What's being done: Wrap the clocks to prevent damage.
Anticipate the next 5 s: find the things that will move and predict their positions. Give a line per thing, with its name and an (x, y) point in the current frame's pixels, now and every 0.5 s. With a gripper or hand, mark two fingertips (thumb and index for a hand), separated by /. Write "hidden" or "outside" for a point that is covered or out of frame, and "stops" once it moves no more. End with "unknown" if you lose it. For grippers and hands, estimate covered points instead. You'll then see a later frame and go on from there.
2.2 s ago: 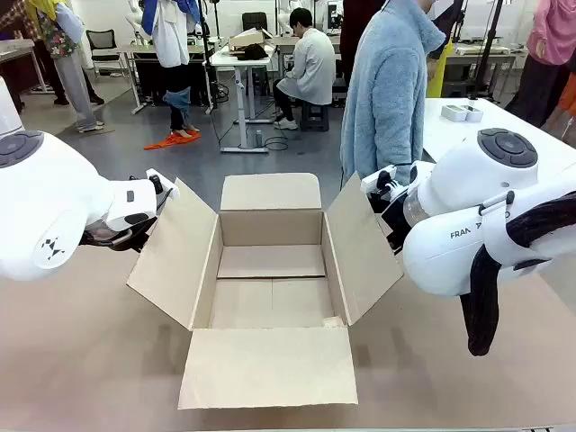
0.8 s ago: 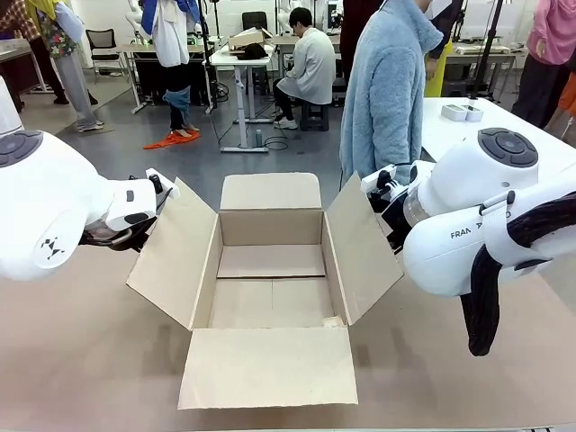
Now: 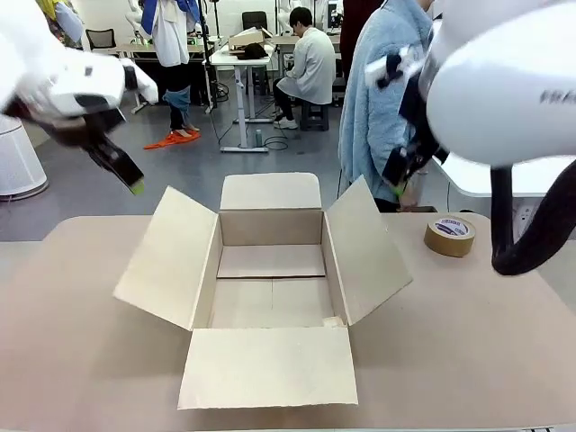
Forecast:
small white clock: hidden hidden hidden (454, 112) hidden hidden hidden hidden (491, 144) stops
small white clock: hidden hidden (472, 113) (472, 113) hidden (512, 138) (510, 144) stops
clear bubble wrap sheet: hidden hidden (468, 140) (468, 140) (470, 141) (476, 145) (479, 147) stops
hand on the left: (416, 205)/(409, 213) outside outside (482, 108)/(486, 114) outside outside (515, 141)/(514, 151) (499, 147)/(497, 159) (483, 154)/(480, 166) (469, 160)/(467, 171) (463, 158)/(464, 166)
robot's left gripper: (142, 194)/(112, 168) (109, 140)/(77, 112) (118, 152)/(90, 125) (107, 117)/(116, 100) (56, 110)/(69, 101) (35, 118)/(43, 107) (37, 121)/(46, 110) (41, 120)/(48, 112) (48, 119)/(50, 115) (45, 116)/(45, 116) (55, 119)/(55, 119)
robot's right gripper: (435, 166)/(395, 193) (448, 130)/(403, 158) (434, 129)/(392, 154) (421, 100)/(401, 108) (453, 120)/(440, 128) (466, 125)/(460, 138) (465, 123)/(458, 136) (454, 136)/(452, 140) (454, 139)/(453, 142) (458, 141)/(458, 141) (446, 144)/(446, 145)

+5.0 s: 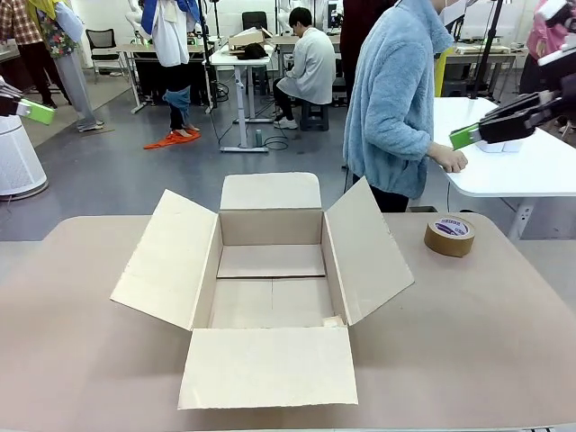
clear bubble wrap sheet: (481, 149) hidden hidden hidden hidden hidden hidden (491, 150) (491, 148) (501, 142) (497, 139)
hand on the left: (463, 158)/(464, 166) (457, 156)/(459, 161) outside outside outside outside outside outside outside (558, 112)/(560, 124) (535, 127)/(536, 138)
hand on the right: outside outside outside outside outside outside outside outside outside (491, 95)/(497, 100) (472, 102)/(476, 108)
robot's left gripper: (55, 119)/(55, 119) (131, 178)/(131, 178) (143, 209)/(142, 209) (145, 208)/(145, 208) (151, 222)/(151, 221) (159, 244)/(159, 244) (154, 256)/(153, 256) (157, 271)/(156, 270) (163, 276)/(163, 276) stops
robot's right gripper: (446, 144)/(446, 145) (358, 213)/(358, 213) (394, 234)/(393, 234) (395, 228)/(395, 228) (394, 239)/(394, 239) (379, 250)/(378, 250) (400, 261)/(399, 261) (391, 289)/(391, 289) stops

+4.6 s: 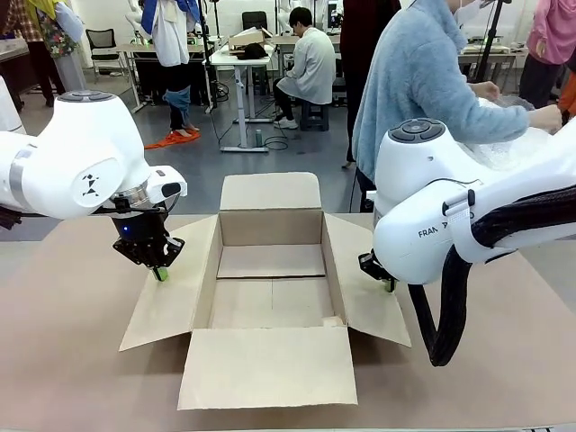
clear bubble wrap sheet: (504, 140) (496, 138) (484, 141) (481, 141) (481, 139) (481, 138) (481, 137) (478, 138) stops
hand on the left: (558, 112)/(560, 124) (530, 130)/(530, 141) (514, 151)/(513, 163) (510, 155)/(512, 165) (506, 144)/(508, 150) (500, 129)/(503, 132) (494, 115)/(498, 113) (484, 120)/(487, 121) (472, 130)/(475, 136) stops
hand on the right: (491, 95)/(497, 100) (467, 104)/(471, 110) (454, 118)/(459, 123) (459, 117)/(467, 120) (462, 120)/(471, 122) (464, 125)/(472, 128) (466, 130)/(473, 133) (460, 129)/(469, 130) (452, 126)/(464, 124) (449, 125)/(460, 125) (448, 123)/(458, 124)

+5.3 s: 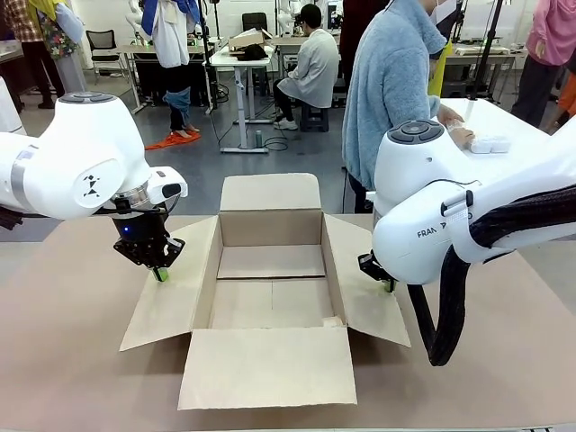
small white clock: (481, 145) (481, 145) (481, 145) (481, 145) (481, 145) (481, 145) (481, 145) (475, 145) (468, 145) stops
small white clock: (500, 145) (500, 145) (500, 145) (500, 145) (500, 145) (500, 145) (500, 145) (492, 145) (484, 145) stops
hand on the left: (471, 132)/(474, 138) (471, 132)/(474, 138) (470, 132)/(474, 138) (470, 132)/(474, 138) (476, 132)/(481, 139) (487, 134)/(492, 142) (498, 136)/(504, 144) (490, 137)/(494, 146) (480, 138)/(486, 143) stops
hand on the right: (451, 122)/(464, 121) (452, 119)/(466, 114) (459, 119)/(475, 114) (469, 120)/(485, 117) (472, 122)/(488, 120) (472, 124)/(487, 123) (472, 126)/(485, 126) (463, 129)/(476, 127) (454, 130)/(467, 127) stops

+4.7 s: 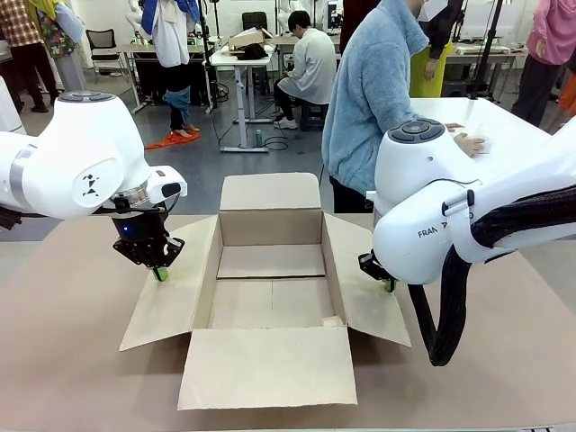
small white clock: (466, 145) (466, 145) (466, 145) hidden (361, 156) (316, 143) (282, 169) (262, 255) (254, 290) stops
small white clock: (482, 145) (482, 145) (482, 145) hidden (378, 152) (342, 142) (313, 170) (295, 255) (288, 289) stops
clear bubble wrap sheet: (468, 141) (468, 141) (468, 141) hidden (368, 151) (328, 135) (297, 158) (278, 241) (270, 273) stops
hand on the left: (478, 138)/(484, 141) (478, 138)/(484, 142) (478, 138)/(484, 142) (408, 138)/(414, 145) (346, 139)/(350, 148) (297, 122)/(302, 136) (265, 143)/(265, 161) (256, 220)/(245, 243) (225, 205)/(219, 219) (218, 206)/(215, 215) outside
hand on the right: (452, 131)/(464, 127) (452, 131)/(464, 127) (452, 131)/(464, 127) (405, 124)/(416, 125) (364, 132)/(382, 136) (351, 124)/(353, 136) (329, 148)/(325, 165) (295, 218)/(298, 239) (321, 207)/(325, 221) (339, 205)/(342, 215) (342, 210)/(346, 218)

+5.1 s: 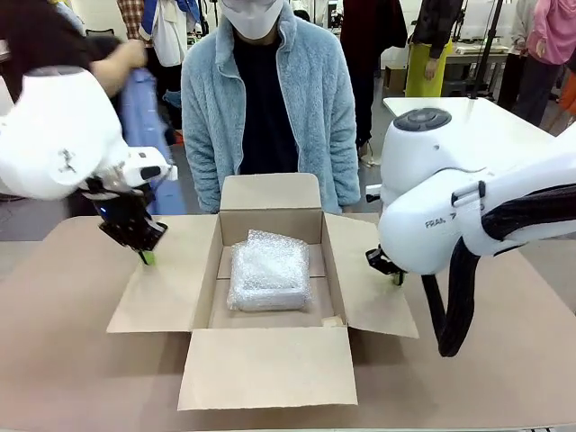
hand on the left: outside outside outside outside (222, 192)/(221, 203) (248, 191)/(238, 204) (219, 273)/(203, 308) (199, 266)/(215, 311) (236, 248)/(231, 277) (232, 194)/(227, 211) outside
hand on the right: (343, 211)/(347, 219) (327, 209)/(332, 219) (321, 193)/(322, 207) (318, 193)/(315, 205) (318, 177)/(314, 186) (282, 214)/(283, 228) (282, 215)/(285, 231) (281, 220)/(288, 234) (277, 236)/(302, 249) (284, 243)/(313, 271) (286, 247)/(317, 280)
robot's left gripper: (148, 258)/(148, 258) (76, 224)/(75, 224) (67, 223)/(67, 223) (44, 228)/(45, 227) (34, 207)/(35, 207) (34, 211)/(34, 211) (42, 224)/(42, 224) stops
robot's right gripper: (399, 279)/(399, 279) (456, 234)/(455, 234) (467, 229)/(466, 229) (452, 216)/(452, 216) (466, 220)/(466, 221) (472, 235)/(472, 235) (477, 245)/(477, 245) (491, 248)/(491, 248) (487, 245)/(488, 245) stops

